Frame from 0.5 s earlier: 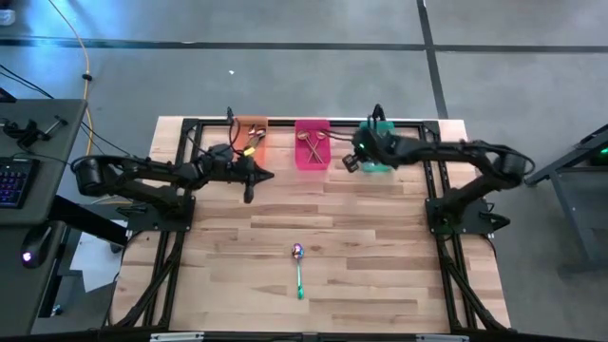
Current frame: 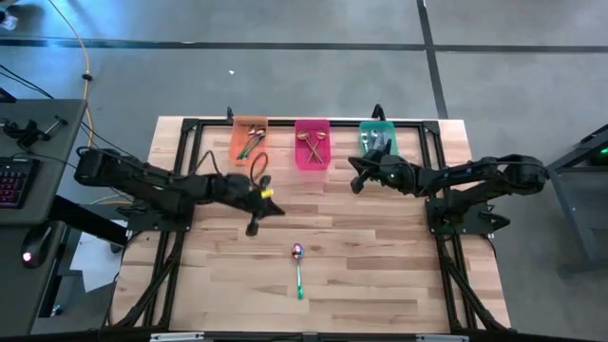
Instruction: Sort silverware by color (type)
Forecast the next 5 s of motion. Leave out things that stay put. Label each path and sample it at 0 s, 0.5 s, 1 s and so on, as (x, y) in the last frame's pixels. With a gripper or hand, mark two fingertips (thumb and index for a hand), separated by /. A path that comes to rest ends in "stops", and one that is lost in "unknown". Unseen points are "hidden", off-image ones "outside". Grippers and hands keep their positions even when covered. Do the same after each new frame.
iridescent spoon: (298, 270) (298, 270) (298, 270) (298, 270) (293, 251) (287, 232) (278, 205) (258, 140) (253, 132) (252, 138) (251, 144)
robot's left gripper: (285, 211)/(285, 212) (278, 242)/(277, 247) (298, 262)/(292, 269) (304, 261)/(297, 267) (299, 256)/(294, 261) (289, 246)/(289, 246) (272, 207)/(272, 207) (252, 146)/(252, 146) (247, 142)/(247, 142) (249, 144)/(251, 146) (267, 165)/(268, 166)
robot's right gripper: (348, 159)/(348, 159) (343, 168)/(343, 168) (342, 166)/(342, 166) (342, 166)/(342, 166) (342, 167)/(342, 167) (341, 171)/(341, 171) (341, 172)/(341, 172) (340, 169)/(340, 169) (340, 170)/(340, 170) (340, 171)/(340, 171) (339, 179)/(339, 179)

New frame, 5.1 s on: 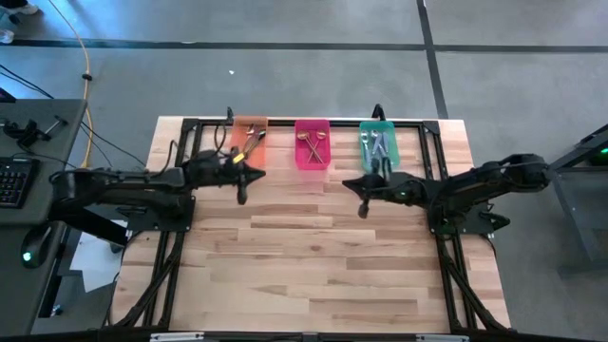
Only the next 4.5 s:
human hand: outside outside outside outside outside outside outside (48, 268)/(28, 244) (51, 265)/(33, 241) (54, 261)/(41, 237)
robot's left gripper: (266, 171)/(266, 172) (255, 187)/(255, 187) (246, 190)/(246, 190) (240, 183)/(240, 183) (239, 177)/(239, 177) stops
robot's right gripper: (341, 182)/(341, 182) (366, 182)/(366, 181) (376, 178)/(376, 178) (383, 174)/(383, 174) stops

